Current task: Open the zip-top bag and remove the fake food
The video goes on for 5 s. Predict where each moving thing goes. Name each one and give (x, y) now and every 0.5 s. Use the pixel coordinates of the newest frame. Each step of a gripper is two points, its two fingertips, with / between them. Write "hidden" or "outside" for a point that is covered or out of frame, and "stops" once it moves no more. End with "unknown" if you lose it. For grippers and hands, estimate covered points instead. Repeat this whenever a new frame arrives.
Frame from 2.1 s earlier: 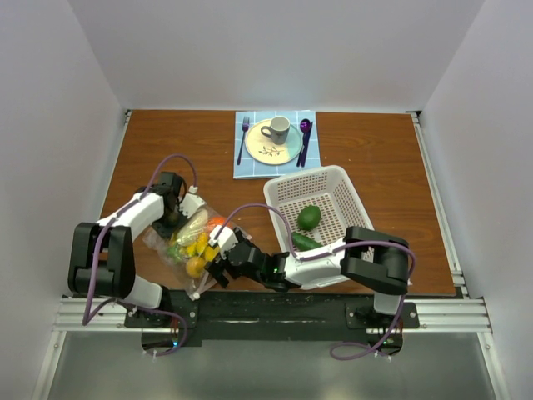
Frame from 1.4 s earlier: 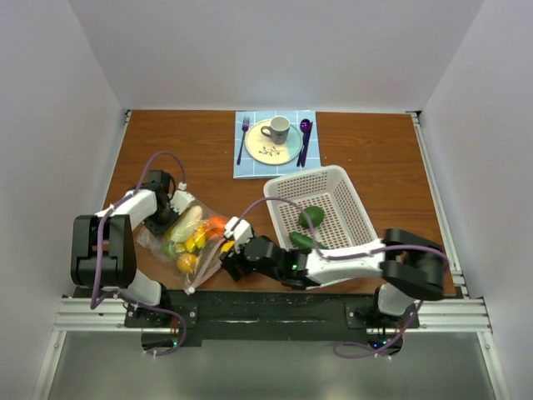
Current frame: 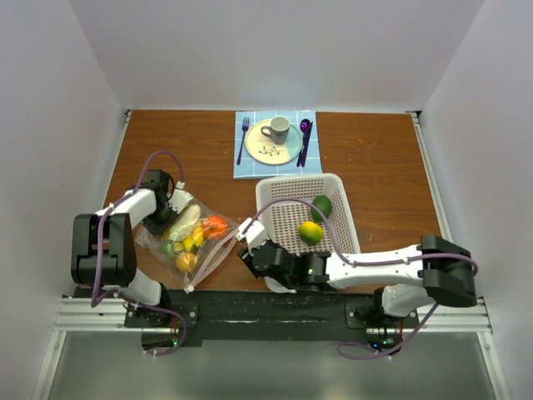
clear zip-top bag: (187, 241) (187, 241) (187, 241) (184, 240) (180, 237) (181, 237) (181, 226) (188, 222) stops
white perforated basket: (308, 232) (306, 233) (306, 233) (306, 233) (306, 233) (306, 233) (306, 233) (309, 232) (326, 231) stops
dark green avocado: (321, 208) (316, 203) (316, 202) (316, 202) (316, 202) (316, 202) (316, 202) (320, 203) (350, 208) (351, 210) (352, 213)
green cucumber: hidden hidden hidden (308, 274) (308, 274) (308, 274) hidden (310, 273) (318, 267) stops
yellow-green mango: (310, 233) (316, 234) (316, 238) hidden hidden (318, 247) (317, 240) (317, 240) hidden hidden hidden
small round orange: (187, 262) (187, 262) (186, 262) (184, 261) hidden hidden (213, 250) (243, 226) (284, 211) (301, 233) hidden
red-orange tomato: (215, 227) (215, 227) (216, 228) (215, 228) (211, 230) (215, 233) hidden hidden (252, 248) stops
single yellow banana: (197, 236) (197, 236) (196, 236) (191, 238) (188, 237) (195, 231) (220, 226) (250, 210) (304, 189) (328, 204) (324, 212)
yellow banana bunch: (186, 238) (186, 238) (185, 238) (183, 239) (182, 235) (193, 224) (213, 222) (212, 222) (213, 232) stops
white radish with green leaves: (182, 227) (182, 227) (182, 227) (181, 227) (180, 226) (185, 226) (196, 221) (185, 218) stops
robot's right gripper: (246, 257)/(255, 247) (214, 272)/(215, 271) (205, 262)/(207, 259) (189, 275)/(204, 252) (175, 269)/(191, 245) (180, 267)/(187, 256) (211, 264)/(221, 249) (238, 243)/(251, 230) (278, 215)/(295, 207) (291, 219)/(320, 208) (239, 229)/(264, 210)

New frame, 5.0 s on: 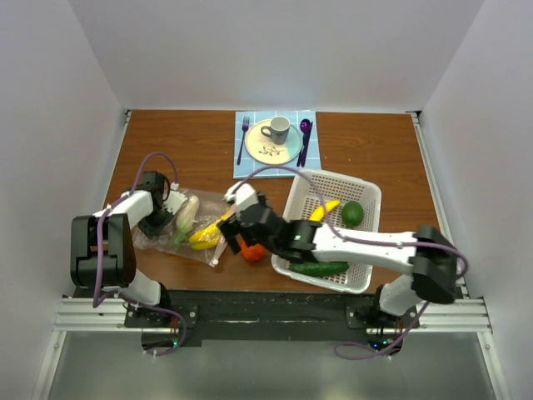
red-orange tomato: (252, 248) (252, 249) hidden hidden hidden (306, 233) hidden hidden hidden (306, 233) hidden
yellow banana bunch: (213, 232) (213, 232) (213, 232) (213, 232) (213, 232) (213, 232) (213, 232) (207, 233) (208, 234) (212, 236) (225, 242)
robot's right gripper: (228, 234)/(253, 215) (231, 248)/(253, 228) (243, 257)/(263, 239) (240, 227)/(260, 212) (294, 218)/(319, 212) (268, 205)/(288, 199) (233, 239)/(249, 230) (215, 228)/(237, 219) (205, 220)/(227, 211) (221, 221)/(238, 215) (236, 225)/(238, 224)

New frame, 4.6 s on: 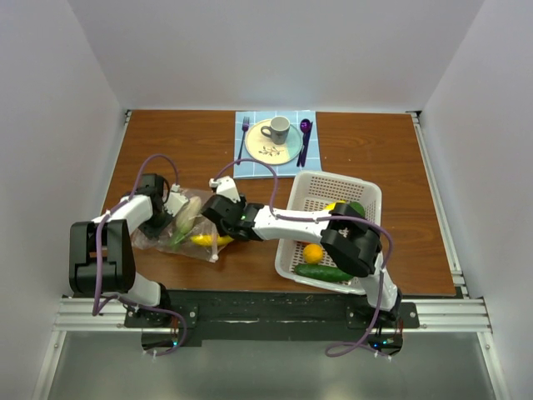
clear zip-top bag: (182, 224) (185, 230) (196, 231) (206, 221) (206, 219) (203, 228) (203, 231) stops
single yellow banana: (327, 212) (327, 212) hidden hidden (331, 223) (332, 221) stops
yellow banana bunch: (214, 236) (227, 243) hidden hidden (315, 202) (321, 203) stops
white radish with green leaves: (187, 219) (187, 223) (194, 224) (210, 220) (231, 223) (235, 230) (226, 231) (221, 229) (223, 228) (224, 229) (227, 231)
robot's left gripper: (150, 237)/(150, 237) (150, 237)/(150, 237) (150, 237)/(150, 237) (167, 203)/(167, 203) (168, 215)/(168, 215) (143, 212)/(165, 228) (152, 171)/(174, 190) (205, 216)/(220, 233) (190, 197)/(207, 213) (197, 205)/(213, 220) (201, 211)/(218, 227)
robot's right gripper: (226, 224)/(241, 218) (239, 225)/(241, 225) (267, 193)/(271, 191) (325, 187)/(331, 187) (315, 195)/(345, 197) (273, 214)/(295, 207) (247, 238)/(262, 231) (246, 241)/(259, 234) (249, 243)/(261, 237) stops

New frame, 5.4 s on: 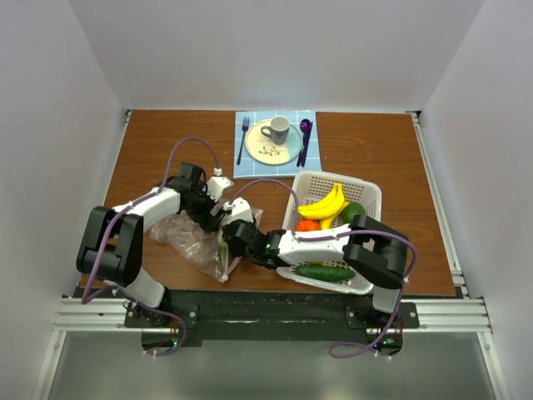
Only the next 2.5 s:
clear zip-top bag: (203, 236) (200, 236) (198, 235) (196, 231) (196, 221) (196, 218)
white radish with green leaves: (227, 233) (228, 233) (235, 233) (254, 233) (309, 238) (321, 231)
robot's left gripper: (200, 211)/(216, 229) (200, 212)/(216, 230) (199, 216)/(215, 234) (185, 207)/(205, 221) (178, 187)/(199, 200) (176, 174)/(199, 188)
robot's right gripper: (232, 242)/(245, 236) (221, 233)/(237, 226) (223, 234)/(239, 228) (232, 229)/(248, 223) (302, 211)/(324, 211) (309, 213)/(341, 211)

